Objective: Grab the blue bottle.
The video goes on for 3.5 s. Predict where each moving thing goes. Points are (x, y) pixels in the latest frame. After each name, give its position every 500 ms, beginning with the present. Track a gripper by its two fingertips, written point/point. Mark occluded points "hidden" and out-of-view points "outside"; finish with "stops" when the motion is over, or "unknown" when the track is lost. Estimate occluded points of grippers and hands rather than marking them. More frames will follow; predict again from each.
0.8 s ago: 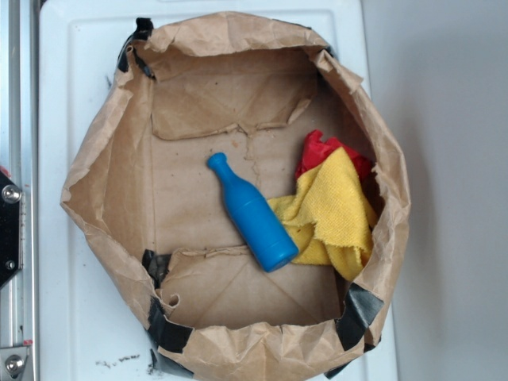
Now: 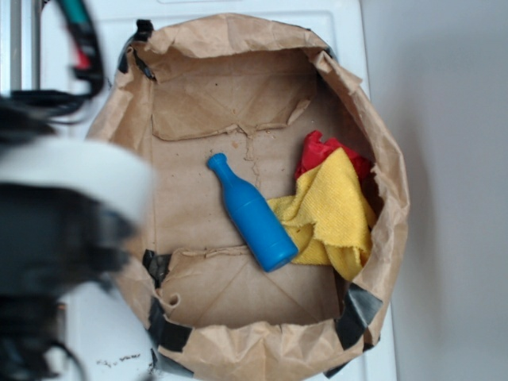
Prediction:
blue bottle: (254, 216) (254, 216) (254, 216) (254, 216) (254, 216) (255, 225) (243, 241) (248, 171)
gripper: outside outside (242, 250)/(298, 175) (241, 249)/(295, 176) (234, 246)/(282, 183) (250, 243)/(269, 211) (240, 258)/(259, 225) (248, 200)/(268, 151)

